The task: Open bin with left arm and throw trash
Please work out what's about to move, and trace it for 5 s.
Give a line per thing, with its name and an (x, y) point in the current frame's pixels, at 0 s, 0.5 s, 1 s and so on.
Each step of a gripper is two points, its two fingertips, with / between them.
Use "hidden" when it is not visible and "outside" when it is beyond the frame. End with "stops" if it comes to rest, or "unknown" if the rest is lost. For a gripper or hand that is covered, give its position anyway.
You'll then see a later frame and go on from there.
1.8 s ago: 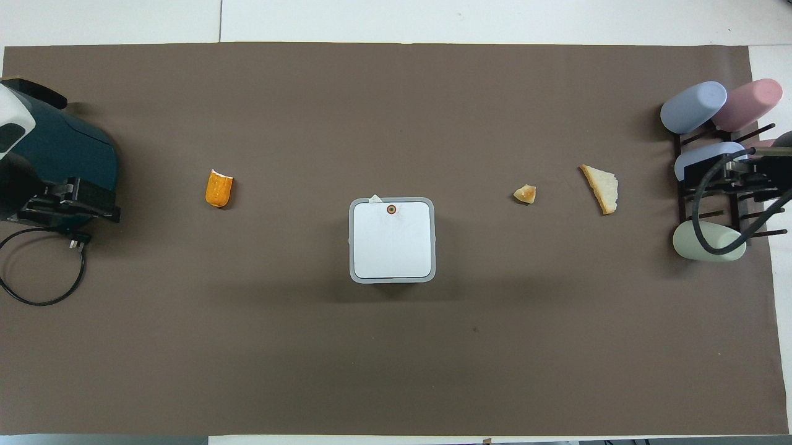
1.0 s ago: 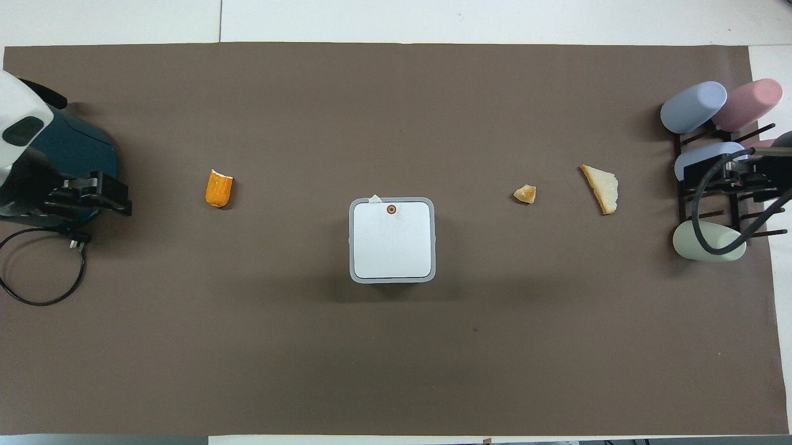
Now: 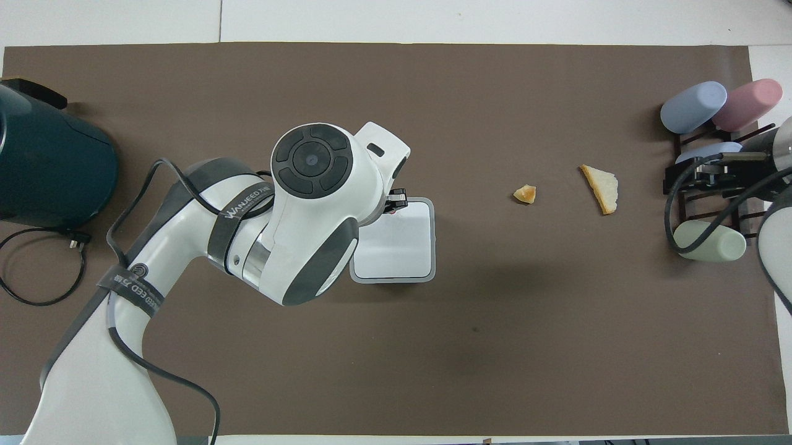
white bin lid: (392, 241) (392, 241) (392, 241) (392, 241) (392, 241) (392, 241) (392, 250) (391, 269) stops
triangular bread slice: (601, 188) (601, 188) (601, 188) (601, 188) (601, 188) (594, 185) (570, 180) (533, 191) (454, 209) (412, 223) (407, 230)
robot's left gripper: (372, 208)/(371, 208) (379, 202)/(379, 202) (385, 204)/(385, 204) (390, 208)/(389, 208) (391, 209)/(391, 209) (391, 210)/(391, 210) (352, 220)/(352, 220) (213, 195)/(202, 194) (218, 193)/(173, 185) (230, 190)/(189, 180) (229, 188)/(193, 179)
robot's right gripper: (722, 189)/(666, 186) (665, 172)/(613, 173) (637, 184)/(591, 192) (632, 186)/(594, 199) (626, 190)/(590, 202) (608, 191)/(595, 195) (580, 186)/(577, 187) (543, 202)/(539, 203) (453, 224)/(449, 223) (414, 238)/(411, 237) (420, 247)/(398, 241)

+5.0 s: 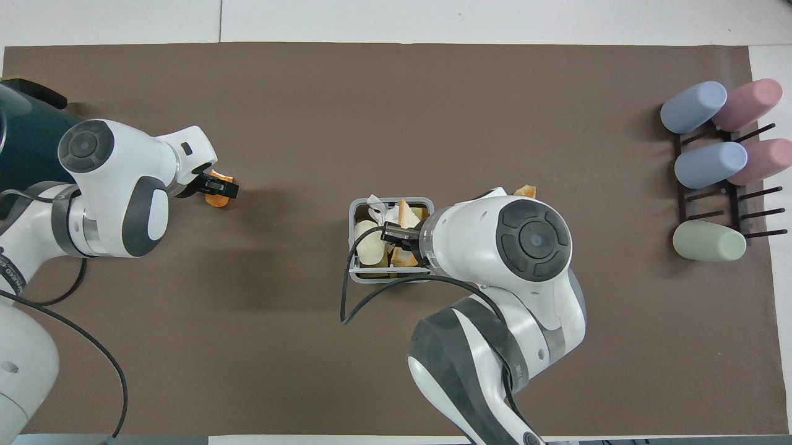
orange food piece: (219, 189) (213, 184) (281, 178) (344, 183) (372, 220) (383, 239) (386, 245) hidden (385, 226) stops
triangular bread slice: (407, 230) (399, 239) (399, 240) (400, 240) (401, 241) (407, 245) stops
robot's left gripper: (229, 188)/(193, 179) (221, 184)/(204, 180) (247, 142)/(227, 144) (364, 179)/(343, 182) (384, 214)/(364, 214) (394, 234)/(374, 233) (397, 238)/(378, 237) (409, 239)/(362, 235) (405, 236)/(356, 232) (322, 173)/(270, 182) (136, 168)/(80, 172)
robot's right gripper: (421, 247)/(397, 241) (444, 241)/(395, 229) (525, 198)/(476, 195) (583, 183)/(535, 180) (646, 177)/(594, 173) (713, 191)/(652, 187) (742, 196)/(674, 195) (738, 202)/(670, 200) (737, 196)/(669, 194) stops

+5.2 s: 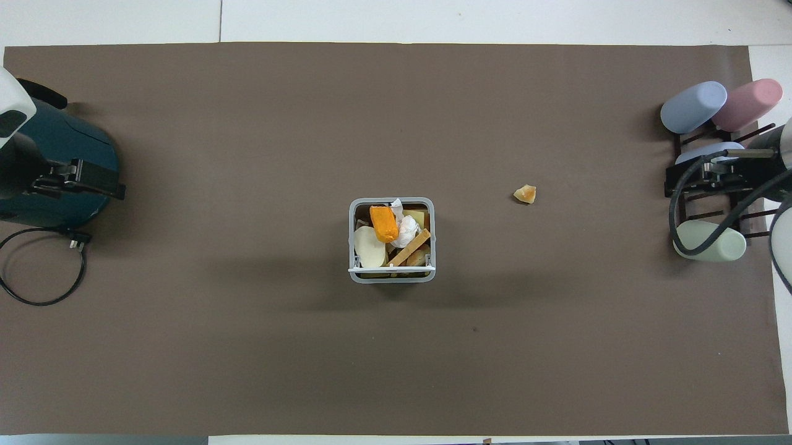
robot's left gripper: (117, 190)/(58, 190) (95, 213)/(27, 213) stops
robot's right gripper: (738, 193)/(669, 189) (736, 190)/(668, 187) (639, 160)/(584, 161) (577, 188)/(532, 193) (552, 190)/(511, 198) (537, 188)/(514, 193) (509, 187)/(506, 188) (424, 198)/(420, 197) (398, 219)/(395, 218) (401, 238)/(397, 237) (398, 231)/(392, 230)

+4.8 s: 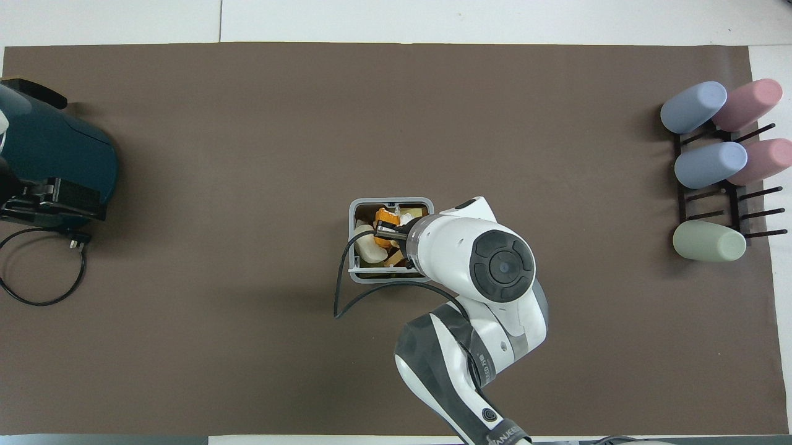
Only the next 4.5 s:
robot's right gripper: (400, 234)/(397, 233) (402, 231)/(382, 225) (434, 232)/(385, 218) (498, 201)/(447, 191) (572, 181)/(523, 170) (651, 174)/(600, 159) (716, 170)/(654, 156) (747, 188)/(677, 174) (743, 194)/(673, 182) (740, 190)/(670, 188)

